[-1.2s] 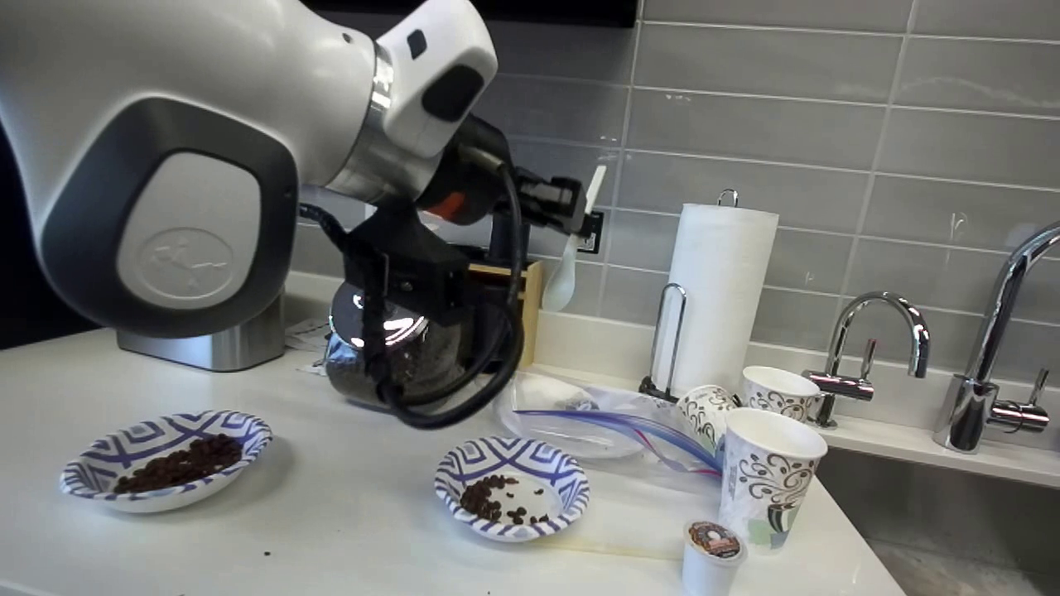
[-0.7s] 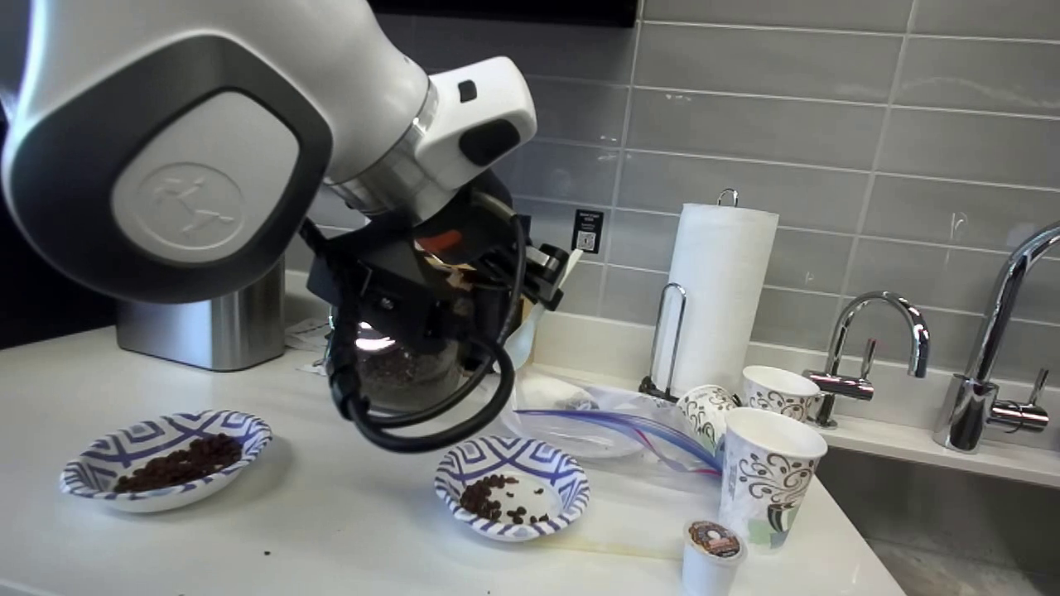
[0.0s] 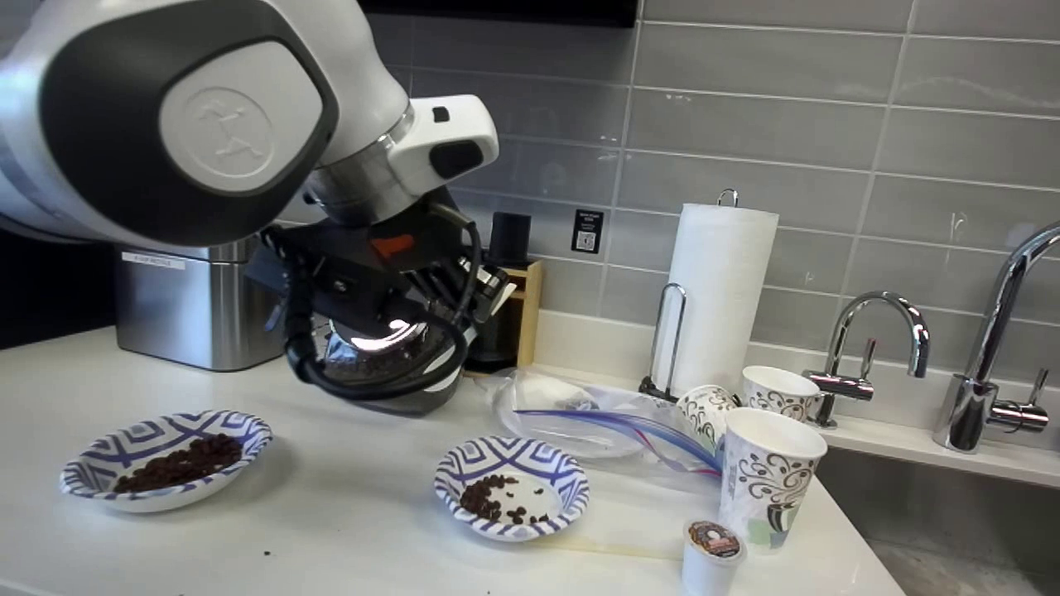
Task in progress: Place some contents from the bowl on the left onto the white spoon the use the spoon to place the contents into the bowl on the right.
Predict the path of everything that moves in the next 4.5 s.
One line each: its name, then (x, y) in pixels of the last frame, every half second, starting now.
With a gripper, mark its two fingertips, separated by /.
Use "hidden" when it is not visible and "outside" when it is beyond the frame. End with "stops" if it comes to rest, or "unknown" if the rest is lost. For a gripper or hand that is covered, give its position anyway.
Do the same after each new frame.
white plastic spoon: (460, 338) (373, 387) (324, 472) (325, 519) (343, 533) stops
gripper: (483, 329)/(474, 326) (403, 367)/(393, 364) (352, 444)/(342, 440) (360, 488)/(349, 484) (380, 512)/(351, 501) (409, 521)/(335, 493) (409, 515)/(328, 485) (395, 539)/(311, 504) (406, 532)/(319, 498) (425, 516)/(335, 483)

